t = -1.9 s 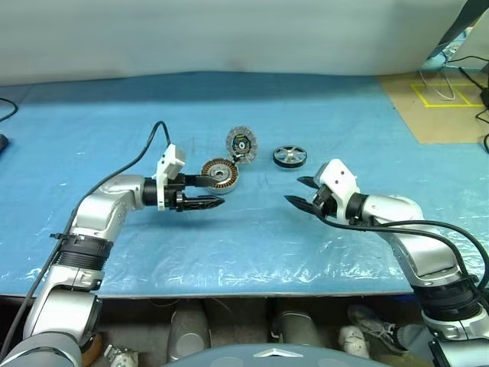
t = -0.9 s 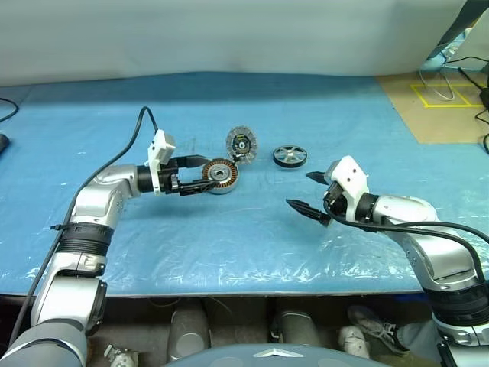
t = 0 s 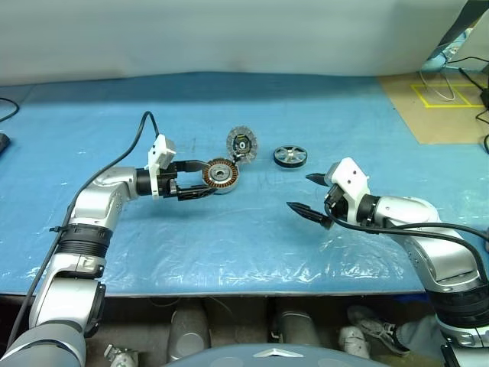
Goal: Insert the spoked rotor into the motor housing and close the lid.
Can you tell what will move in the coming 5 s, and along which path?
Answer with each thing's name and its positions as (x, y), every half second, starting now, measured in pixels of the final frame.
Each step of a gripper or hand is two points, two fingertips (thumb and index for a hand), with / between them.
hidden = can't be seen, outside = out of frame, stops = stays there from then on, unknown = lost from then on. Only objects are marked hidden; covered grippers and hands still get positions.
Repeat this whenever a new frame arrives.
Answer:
motor housing with copper coils: (220, 175) (218, 175) (219, 174) (217, 170) (221, 159) (227, 139) (228, 133) (228, 133) (230, 133) (239, 132) (243, 133)
round motor lid with circuit board: (241, 144) (239, 144) (241, 142) (232, 134) (230, 122) (242, 106) (245, 102) (245, 102) (246, 102) (256, 102) (261, 103)
left gripper: (211, 166)/(219, 189) (199, 164)/(207, 187) (188, 176)/(201, 198) (189, 177)/(204, 200) (190, 177)/(205, 199) (193, 177)/(207, 199) (194, 178)/(206, 201) (194, 183)/(207, 205) (190, 179)/(206, 200) (202, 135)/(219, 154) (224, 128)/(239, 147)
right gripper: (305, 177)/(286, 203) (259, 154)/(247, 187) (220, 172)/(215, 199) (227, 174)/(224, 200) (225, 161)/(222, 188) (212, 127)/(209, 162) (231, 133)/(218, 162) (228, 137)/(222, 159) (225, 127)/(221, 144) (274, 152)/(259, 176) (307, 168)/(285, 192)
human hand: outside (484, 245)/(486, 227) (421, 210)/(426, 195) (230, 136)/(234, 116) (227, 123)/(229, 104) (247, 110)/(246, 94) (277, 112)/(265, 98) outside outside outside outside

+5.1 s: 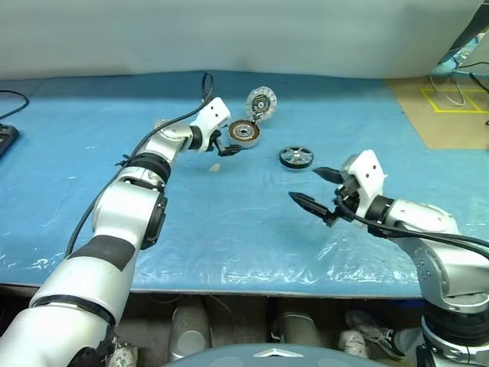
motor housing with copper coils: (244, 134) (243, 134) (240, 154) (236, 154) (233, 154) (237, 156) (242, 172) (244, 203) (243, 206) (245, 207) (247, 207)
round motor lid with circuit board: (261, 103) (261, 104) (251, 120) (247, 118) (244, 118) (244, 120) (244, 135) (244, 164) (240, 165) (243, 165) (245, 166)
left gripper: (229, 128)/(244, 148) (231, 129)/(247, 148) (198, 138)/(207, 160) (189, 166)/(199, 190) (190, 167)/(202, 190) (192, 169)/(205, 191) (195, 169)/(207, 192) (196, 169)/(209, 191) (198, 171)/(210, 193) (205, 174)/(216, 197) (225, 179)/(232, 206)
right gripper: (312, 170)/(289, 193) (321, 156)/(295, 180) (286, 131)/(269, 161) (235, 147)/(226, 178) (238, 154)/(232, 179) (239, 157)/(238, 177) (244, 171)/(248, 190) (246, 201)/(252, 222) (241, 198)/(251, 227) (276, 182)/(277, 214) (334, 174)/(316, 197)
human hand: outside (272, 92)/(267, 83) (261, 113)/(256, 93) (475, 215)/(449, 197) (480, 243)/(479, 228) (480, 243)/(479, 228) (478, 242)/(478, 228) (474, 239)/(474, 226) (477, 241)/(476, 227) (478, 242)/(478, 228) outside

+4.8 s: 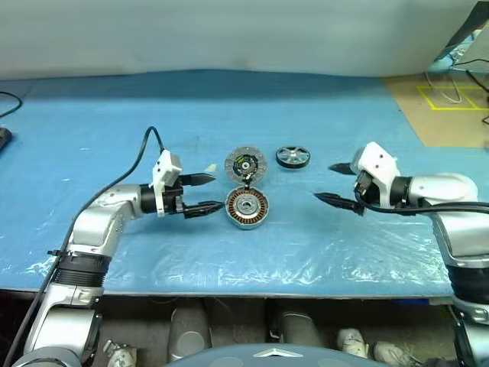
small metal ring: hidden (332, 200) (330, 199) (330, 199) (303, 189) (261, 195) (245, 204) stops
left gripper: (216, 178)/(225, 204) (238, 181)/(242, 210) (246, 182)/(249, 212) (245, 182)/(248, 212) (237, 180)/(242, 210) (224, 186)/(229, 216) (219, 191)/(225, 223) stops
right gripper: (329, 167)/(313, 194) (343, 185)/(321, 201) (342, 194)/(322, 204) (333, 196)/(323, 202) (304, 185)/(298, 192) (262, 191)/(258, 198) (246, 200)/(243, 206) (247, 199)/(245, 206) (246, 199)/(244, 206) (244, 198)/(241, 209) (244, 190)/(240, 206)

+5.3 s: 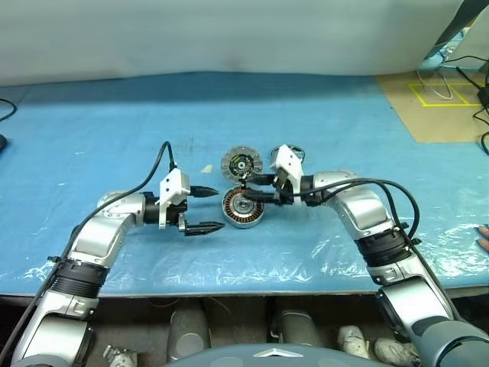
motor housing with copper coils: (243, 207) (243, 207) (243, 207) (243, 208) (244, 208) (248, 209) (250, 208) (248, 208) (248, 209) (250, 209) (254, 208)
round motor lid with circuit board: (241, 165) (241, 165) (241, 166) (241, 166) (242, 167) (249, 169) (255, 167) (252, 167) (253, 168) (254, 169) (261, 168)
small metal ring: (243, 205) (243, 205) (242, 205) (242, 205) (243, 206) (248, 207) (249, 205) (247, 205) (248, 206) (249, 206) (254, 206)
right gripper: (246, 180)/(242, 195) (242, 198)/(240, 202) (242, 200)/(240, 203) (239, 201)/(238, 205) (239, 204)/(238, 207) (243, 205)/(242, 208) (246, 194)/(244, 197) (244, 194)/(242, 197) (245, 203)/(244, 207) (246, 204)/(244, 207) (251, 203)/(250, 206)
human hand: (478, 242)/(478, 228) (478, 242)/(478, 228) (477, 241)/(477, 227) (476, 241)/(476, 227) (478, 244)/(478, 230) (481, 248)/(481, 235) (481, 249)/(481, 235) (478, 247)/(479, 234) (477, 248)/(478, 234) (477, 248)/(477, 235) (484, 253)/(484, 239)

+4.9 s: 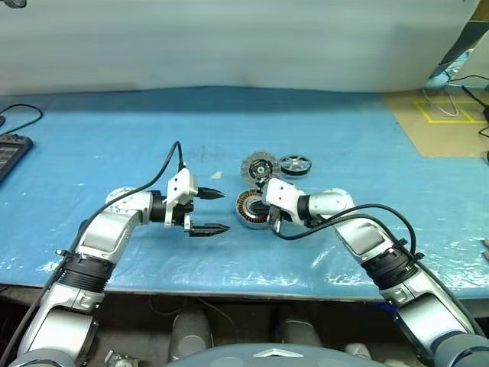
motor housing with copper coils: (255, 209) (252, 207) (249, 206) (249, 206) (250, 206) (248, 206) (248, 205) (248, 205) (249, 197) stops
round motor lid with circuit board: (261, 169) (258, 167) (254, 166) (254, 166) (255, 167) (253, 165) (252, 165) (253, 165) (254, 158) stops
small metal ring: (254, 206) (252, 204) (249, 203) (248, 203) (249, 203) (248, 203) (247, 202) (248, 202) (249, 194) stops
right gripper: (251, 204)/(250, 208) (253, 200)/(251, 203) (254, 196)/(253, 199) (245, 201)/(244, 205) (245, 202)/(244, 206) (249, 179)/(247, 182) (251, 203)/(249, 206) (247, 204)/(245, 208) (253, 196)/(251, 199) (258, 191)/(256, 194) (257, 194)/(255, 197)
human hand: (484, 255)/(484, 241) (482, 250)/(482, 236) (480, 246)/(480, 232) stops

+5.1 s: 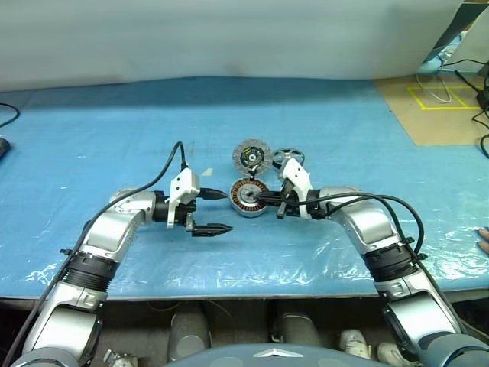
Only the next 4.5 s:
motor housing with copper coils: (249, 196) (246, 196) (243, 196) (244, 196) (244, 196) (243, 195) (241, 194) (239, 193) (238, 190) (238, 189)
small metal ring: (249, 193) (246, 193) (243, 193) (244, 193) (244, 193) (243, 192) (241, 191) (239, 190) (238, 187) (238, 186)
right gripper: (256, 195)/(254, 198) (251, 192)/(249, 195) (245, 188)/(243, 191) (248, 184)/(246, 186) (253, 185)/(252, 188) (248, 191)/(247, 193) (244, 192)/(242, 195) (242, 192)/(240, 195) (240, 189)/(238, 192) (240, 188)/(238, 191)

